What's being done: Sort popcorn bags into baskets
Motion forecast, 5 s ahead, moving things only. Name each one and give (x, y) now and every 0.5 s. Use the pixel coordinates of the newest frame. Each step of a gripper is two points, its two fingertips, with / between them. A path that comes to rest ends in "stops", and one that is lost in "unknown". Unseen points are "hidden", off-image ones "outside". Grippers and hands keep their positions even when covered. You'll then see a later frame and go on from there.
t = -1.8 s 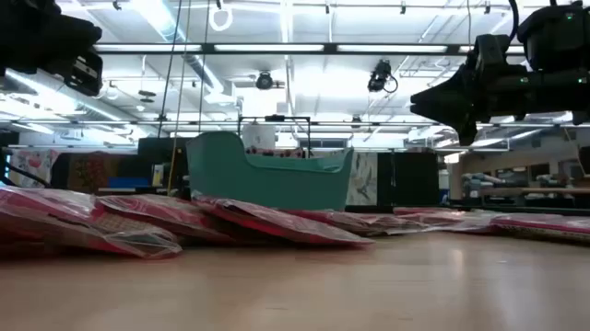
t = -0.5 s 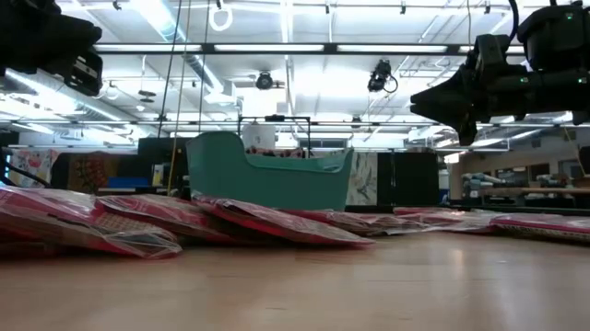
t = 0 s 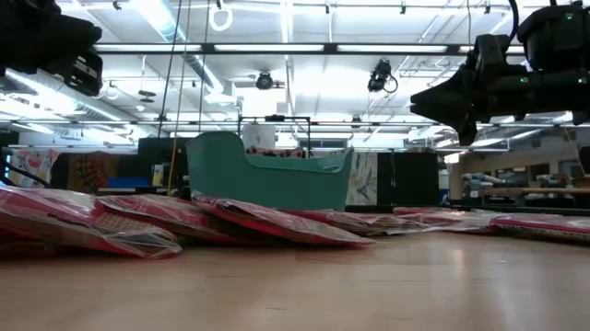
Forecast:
robot's left gripper: (96, 31)/(91, 28) (97, 16)/(92, 12) outside outside outside outside outside outside (178, 1)/outside stops
robot's right gripper: (409, 99)/(409, 107) (409, 99)/(409, 107) outside/(399, 12) (356, 4)/(354, 14) (385, 35)/(385, 43) (403, 56)/(403, 62) (425, 130)/(427, 130) (415, 175)/(420, 172) (401, 204)/(404, 195) (411, 214)/(412, 201) (418, 216)/(418, 212)

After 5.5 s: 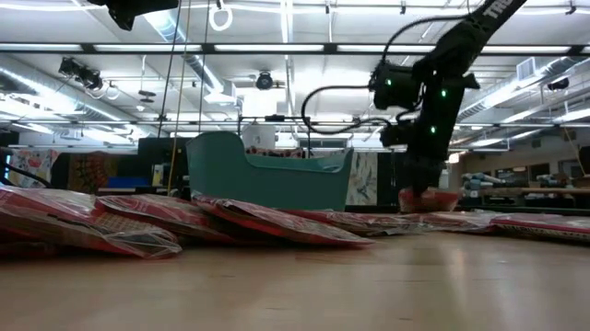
red popcorn bag: (429, 201) (404, 171) (371, 107) (330, 73) (315, 105) (299, 151) (282, 179) stops
robot's left gripper: (178, 0)/outside outside outside outside outside outside outside stops
robot's right gripper: (417, 193)/(417, 192) (405, 136)/(405, 136) (373, 67)/(373, 67) (340, 31)/(340, 31) (306, 52)/(306, 52) (307, 109)/(307, 109) (270, 98)/(277, 105) (322, 88)/(323, 93) (297, 125)/(299, 123) (288, 152)/(291, 149) (268, 157)/(272, 152)

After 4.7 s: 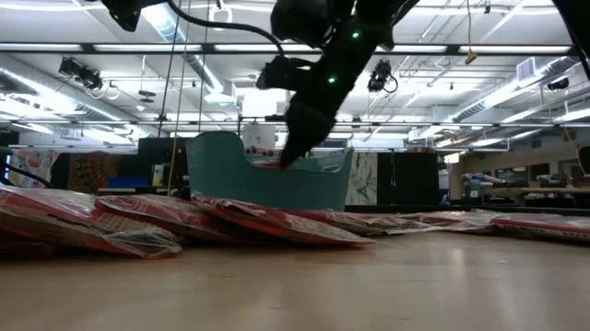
red popcorn bag: (279, 184) (279, 182) (279, 183) (279, 183) (279, 183) (279, 183) (279, 184) (274, 178) (268, 171) (260, 163) hidden
robot's right gripper: (281, 164)/(284, 159) (278, 153)/(282, 148) (298, 156)/(302, 154) (299, 145)/(301, 144) (286, 151)/(287, 146) (275, 143)/(277, 139) (285, 169)/(286, 163) (283, 164)/(283, 163) (266, 128)/(266, 128) (245, 117)/(246, 117) (247, 109)/(251, 117)

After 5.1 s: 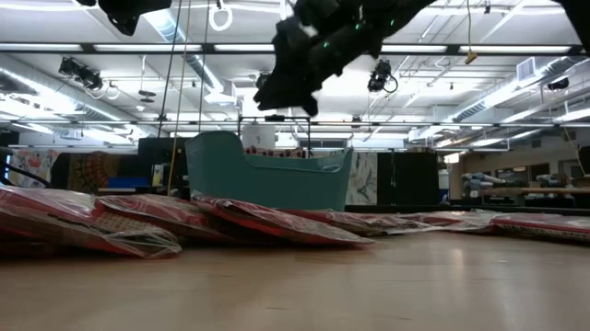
red Orville popcorn bag: (562, 228) (562, 228) (562, 228) (562, 228) (562, 228) (562, 228) (562, 228) (564, 228) (542, 200) (520, 173) (507, 176)
robot's left gripper: (170, 1)/outside (175, 39)/(158, 24) (187, 78)/(171, 64) (190, 83)/(176, 70) (192, 83)/(179, 70) (198, 84)/(187, 74) (203, 85)/(192, 77) (203, 85)/(192, 77) (204, 84)/(193, 76) (250, 81)/(236, 78) (232, 6)/outside
robot's right gripper: (254, 96)/(257, 105) (298, 113)/(301, 118) (353, 108)/(353, 111) (430, 111)/(429, 113) (501, 115)/(499, 118) (551, 126)/(548, 128) outside outside outside (545, 135)/(545, 135) (441, 89)/(441, 89)

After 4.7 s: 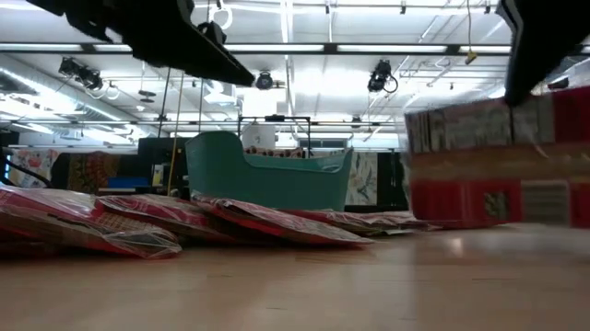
red Orville popcorn bag: (512, 162) (504, 186) (497, 210) (490, 228) (488, 221) (485, 214) (476, 198) (459, 215) (455, 222) stops
robot's left gripper: (251, 79)/(237, 72) outside (179, 13)/outside (184, 15)/outside (184, 14)/outside (181, 12)/outside (180, 16)/outside (178, 19)/outside (162, 22)/outside (166, 48)/(138, 23) (180, 44)/(157, 19)
robot's right gripper: (509, 101)/(509, 101) (413, 95)/(413, 95) (439, 150)/(434, 148) (505, 202)/(488, 201) (508, 250)/(490, 236) (503, 245)/(502, 245) (460, 176)/(460, 176) (433, 160)/(433, 160) (379, 130)/(378, 130) (431, 151)/(420, 146) (475, 171)/(459, 164)

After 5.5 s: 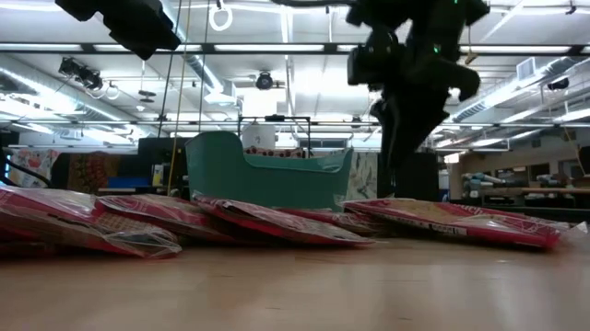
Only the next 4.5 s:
red Orville popcorn bag: (455, 222) (458, 223) (465, 224) (471, 222) (468, 209) (437, 207) (409, 178) (384, 162) (378, 153) (318, 76)
robot's left gripper: (177, 45)/(152, 20) (176, 48)/(151, 24) (176, 48)/(151, 23) (176, 48)/(151, 24) (176, 47)/(151, 24) (204, 53)/(189, 33) (287, 110)/(288, 81) (341, 118)/(352, 83) (347, 121)/(348, 118) (311, 47)/(310, 43)
robot's right gripper: (392, 168)/(385, 169) (394, 196)/(386, 199) (398, 195)/(391, 201) (421, 207)/(408, 214) (418, 227)/(416, 226) (389, 165)/(388, 165) (389, 122)/(389, 122) (371, 94)/(371, 94) (371, 78)/(371, 79) outside/(399, 4)

